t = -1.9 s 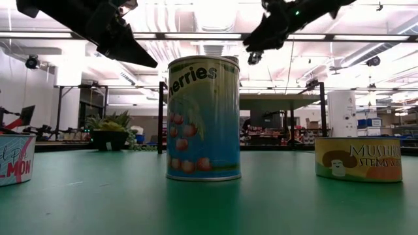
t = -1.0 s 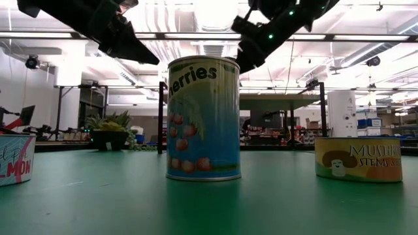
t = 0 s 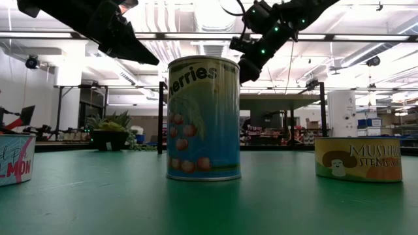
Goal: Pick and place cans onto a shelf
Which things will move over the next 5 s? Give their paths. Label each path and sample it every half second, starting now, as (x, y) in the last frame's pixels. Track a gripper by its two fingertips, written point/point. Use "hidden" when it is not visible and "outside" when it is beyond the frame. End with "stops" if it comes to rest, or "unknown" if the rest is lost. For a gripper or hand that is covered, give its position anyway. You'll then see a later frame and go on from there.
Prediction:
cherries can: (204, 118) (204, 118) (204, 118) (204, 118) (204, 118) (209, 118) (214, 118) (217, 118) (215, 117) (209, 115) (230, 90)
robot's left gripper: (156, 61)/(156, 61) (156, 61)/(156, 61) (163, 39)/(163, 39) (144, 26)/(144, 26) (130, 88)/(130, 88) (159, 92)/(159, 92) (178, 77)/(178, 77) (180, 75)/(180, 75) (183, 73)/(183, 73) (185, 68)/(185, 68) (177, 60)/(177, 60)
robot's right gripper: (232, 86)/(232, 86) (232, 67)/(232, 67) (258, 36)/(258, 36) (294, 69)/(293, 69) (280, 102)/(280, 103) (267, 116)/(267, 117) (271, 91)/(268, 92) (278, 90)/(265, 96) (260, 110)/(236, 118) (227, 92)/(213, 104) (244, 67)/(223, 86)

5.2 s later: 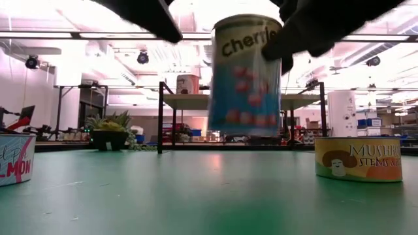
cherries can: (246, 75) (242, 74) (238, 74) (234, 73) (237, 75) (241, 65) (236, 75) stops
robot's left gripper: (177, 34)/(177, 34) outside outside outside outside stops
robot's right gripper: (263, 56)/(242, 76) (246, 24)/(243, 37) (238, 47)/(239, 54) (237, 65)/(238, 70) (237, 66)/(239, 72) (239, 48)/(241, 56) (235, 62)/(237, 68) (235, 65)/(238, 71) (239, 37)/(243, 46) (261, 36)/(261, 41) (246, 74)/(246, 74)

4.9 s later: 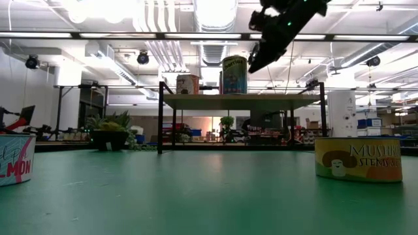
robot's right gripper: (250, 71)/(250, 71) (244, 76)/(244, 76) (260, 37)/(260, 37) (358, 16)/(357, 17) outside outside outside outside outside outside (314, 11)/(310, 25)

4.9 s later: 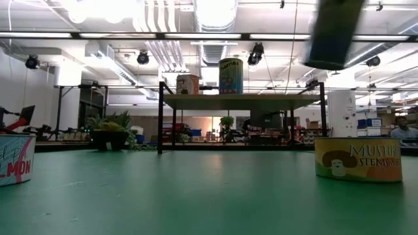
peas can: (334, 31) (283, 57) (274, 66) (271, 71) (269, 71) (267, 71) (266, 76) (265, 78) stops
robot's right gripper: (338, 6)/(330, 23) (286, 43)/(285, 45) (276, 51)/(276, 55) (273, 57)/(274, 60) (271, 57)/(273, 60) (269, 57)/(271, 60) (268, 57)/(271, 60) (269, 57)/(271, 57) (267, 43)/(267, 46) (272, 66)/(272, 66) (269, 67)/(269, 67)

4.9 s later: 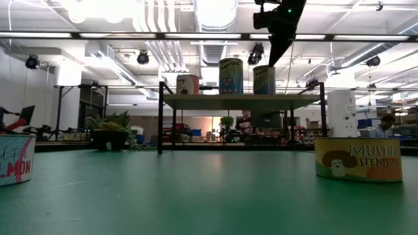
robot's right gripper: (271, 66)/(271, 66) (267, 70)/(267, 70) (265, 70)/(265, 70) (264, 69)/(264, 69) (268, 50)/(268, 50) outside outside outside outside outside outside

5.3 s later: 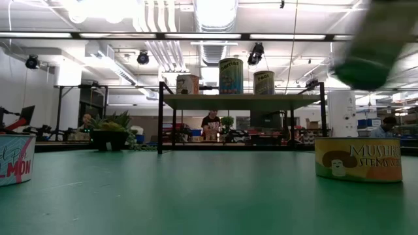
green pears can: (378, 40) (277, 46) (271, 74) (273, 76) (273, 76) (272, 77) (271, 77) (269, 78) stops
robot's right gripper: (386, 1)/(397, 34) (277, 33)/(286, 41) (270, 61)/(279, 63) (270, 64)/(279, 66) (267, 56)/(276, 59) (275, 47)/(278, 49) (276, 67)/(276, 67) (271, 69)/(271, 69) (271, 69)/(271, 69) (268, 58)/(268, 58) (268, 63)/(268, 63)

